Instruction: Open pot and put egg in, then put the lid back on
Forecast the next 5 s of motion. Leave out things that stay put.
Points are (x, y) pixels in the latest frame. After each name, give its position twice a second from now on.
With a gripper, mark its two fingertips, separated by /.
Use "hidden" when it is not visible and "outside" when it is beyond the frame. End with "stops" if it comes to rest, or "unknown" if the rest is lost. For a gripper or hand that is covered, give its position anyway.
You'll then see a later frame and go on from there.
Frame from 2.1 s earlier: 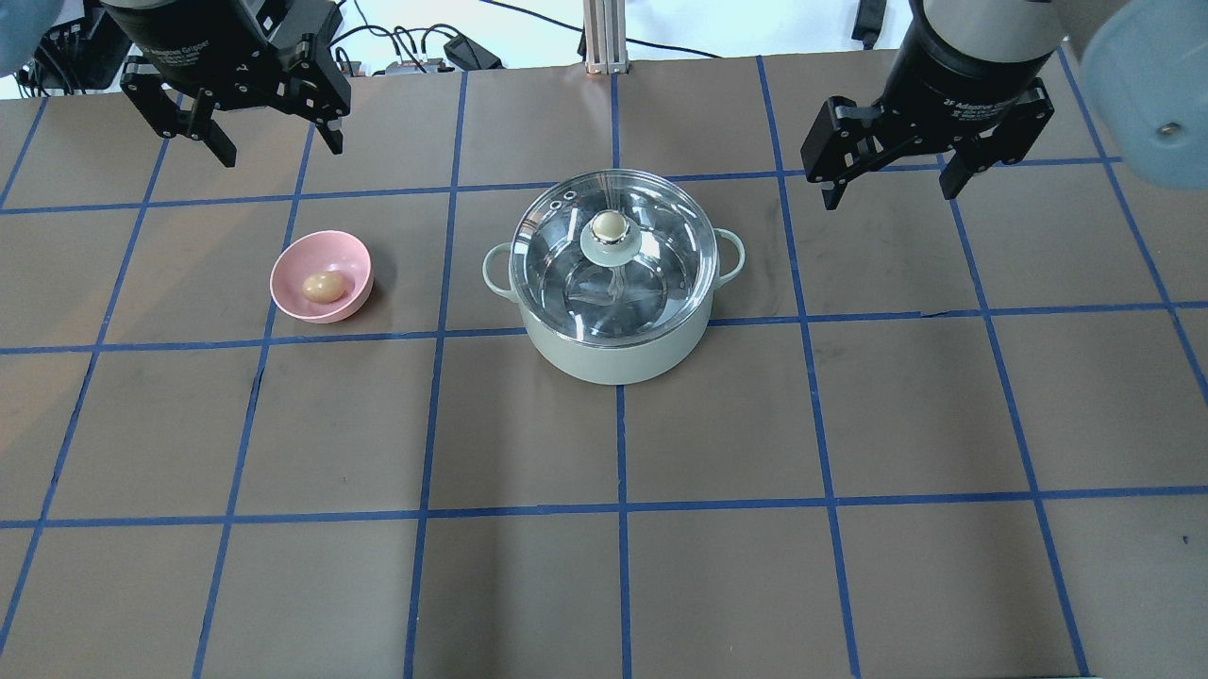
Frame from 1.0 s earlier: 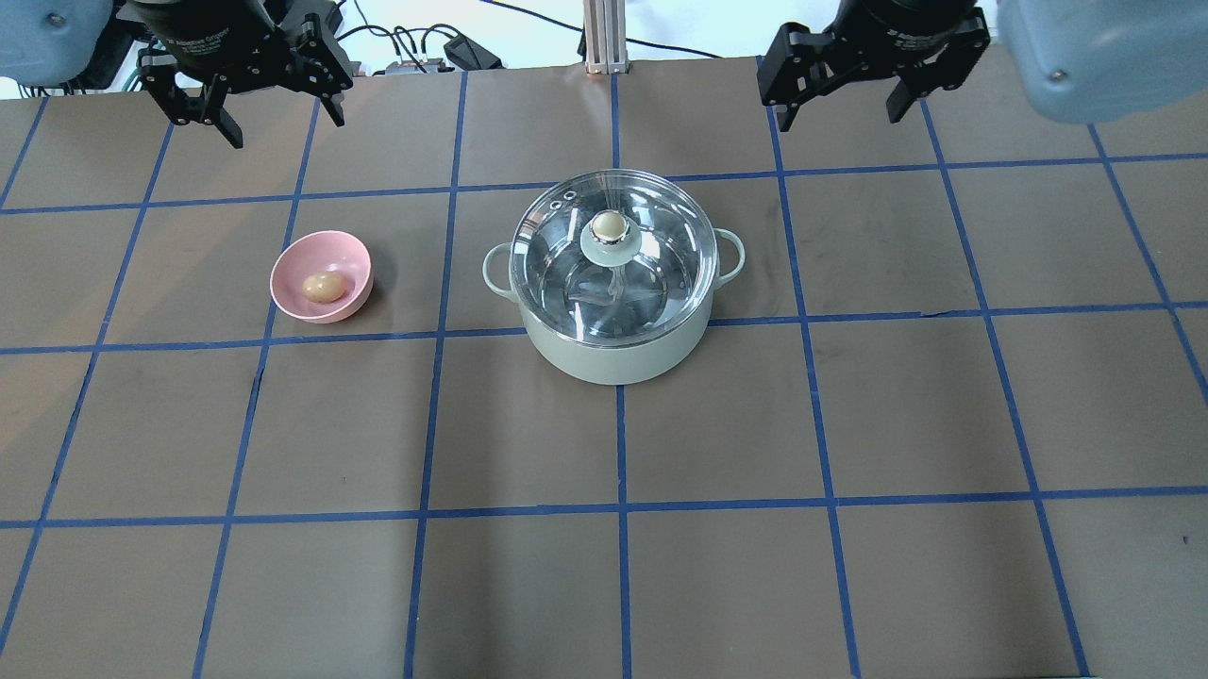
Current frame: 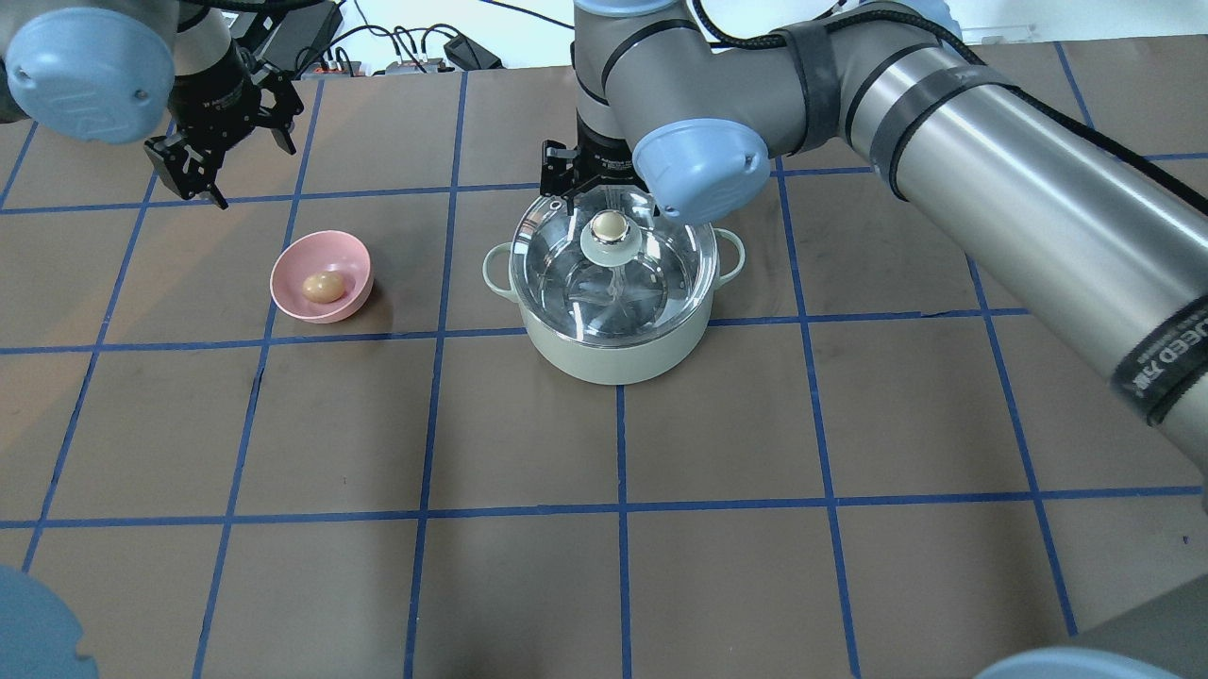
glass pot lid: (613, 257) (613, 257) (614, 256) (617, 254) (709, 205) (879, 181) (961, 190) (981, 194) stops
robot's left gripper: (223, 202)/(285, 152) (246, 242)/(296, 193) (269, 262)/(312, 212) (263, 268)/(303, 219) (286, 280)/(316, 241) (304, 292)/(333, 253) (308, 292)/(336, 253) (309, 294)/(336, 256) (313, 301)/(341, 262) stops
robot's right gripper: (570, 205)/(648, 208) (566, 222)/(636, 225) (576, 232)/(634, 235) (587, 228)/(627, 229) (671, 175)/(714, 175) (848, 155)/(896, 149) (938, 168)/(984, 161) (949, 176)/(994, 169) stops

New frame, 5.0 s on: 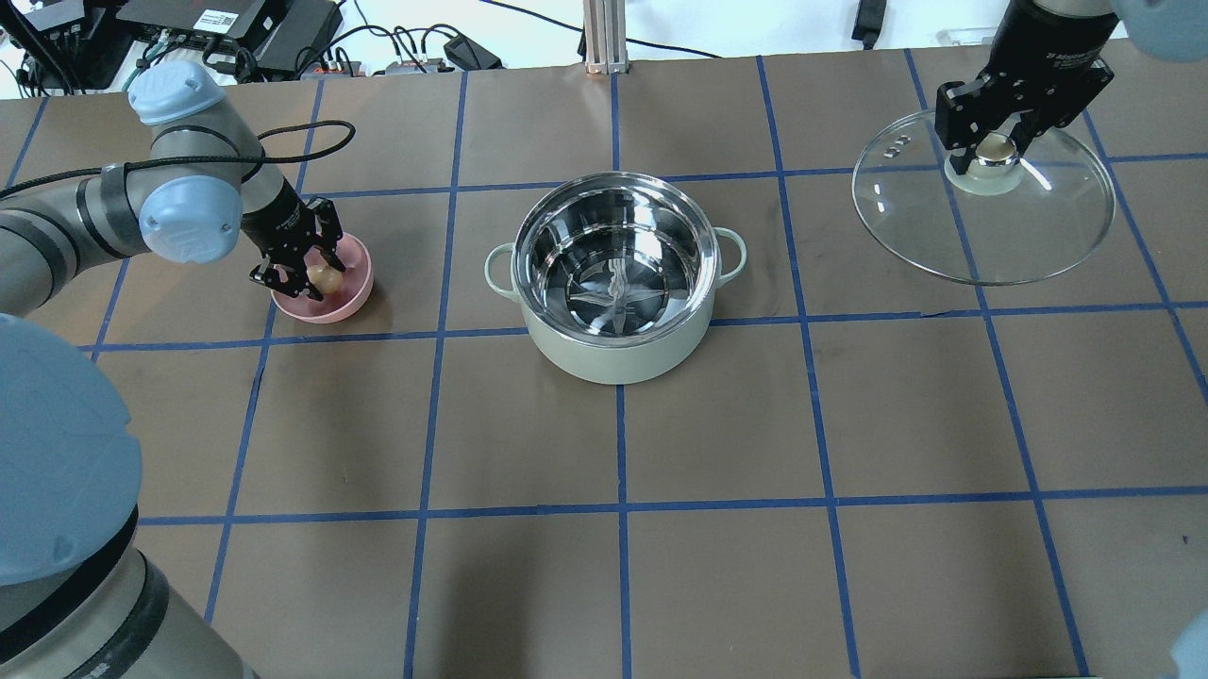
glass pot lid: (983, 196) (983, 196) (983, 196) (983, 197) (982, 198) (981, 200) (977, 197) (959, 187) (850, 194) (698, 228) (640, 252)
brown egg: (323, 277) (326, 253) (330, 228) (437, 209) (545, 202) (592, 227) (603, 256) (625, 268) (627, 281) (624, 273) (618, 268)
robot's left gripper: (320, 296)/(339, 270) (307, 281)/(326, 254) (331, 247)/(344, 214) (455, 227)/(460, 192) (562, 217)/(561, 182) (604, 244)/(603, 211) (604, 268)/(603, 228) (572, 273)/(579, 211) (501, 231)/(541, 167) (308, 182)/(383, 141) (225, 180)/(318, 154)
robot's right gripper: (950, 176)/(996, 169) (950, 176)/(995, 169) (950, 177)/(995, 170) (950, 177)/(995, 170) (949, 178)/(995, 171) (949, 179)/(994, 173) (948, 178)/(993, 171) (931, 165)/(978, 159) (820, 166)/(868, 164) (663, 193)/(708, 197) (593, 226)/(635, 232)

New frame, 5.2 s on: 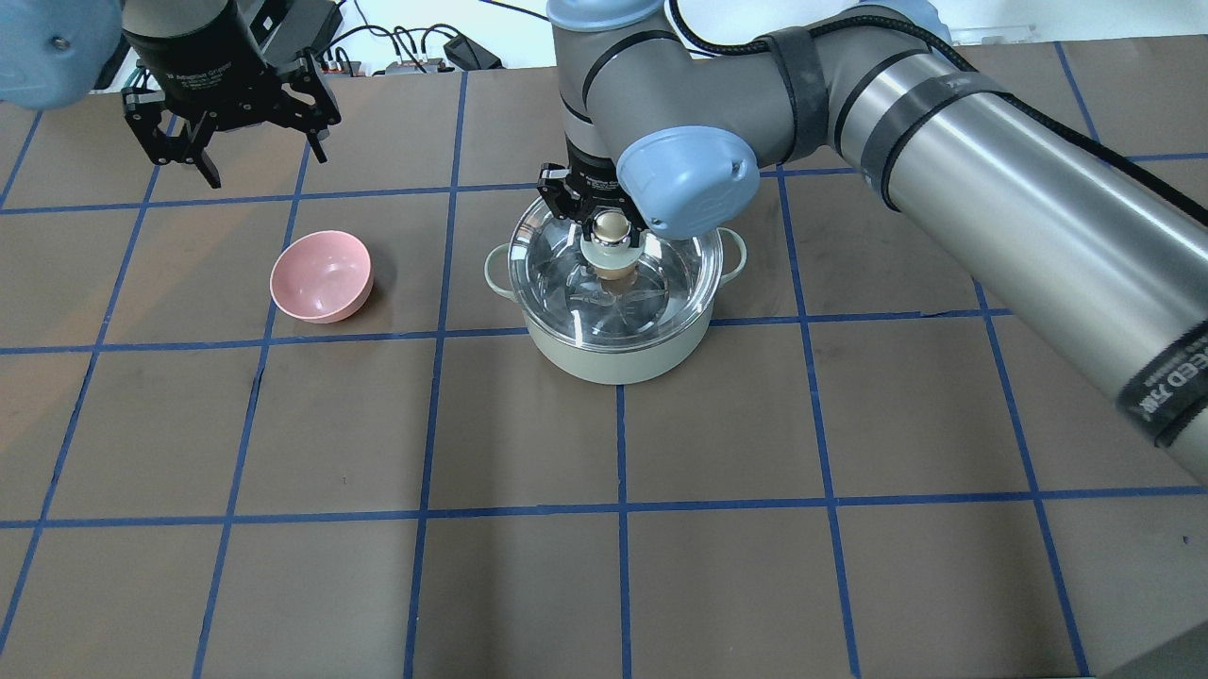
robot's left gripper: (222, 181)/(318, 157) (231, 173)/(328, 164) (255, 185)/(349, 174) (252, 186)/(347, 174) (252, 189)/(346, 178) stops
robot's right gripper: (587, 232)/(628, 239) (574, 230)/(614, 236) (575, 231)/(615, 236) (578, 231)/(618, 236) (583, 231)/(622, 236) (585, 233)/(625, 237) (582, 211)/(641, 214) (632, 169)/(714, 169) (767, 162)/(865, 147) (790, 164)/(889, 142) (815, 158)/(912, 140)

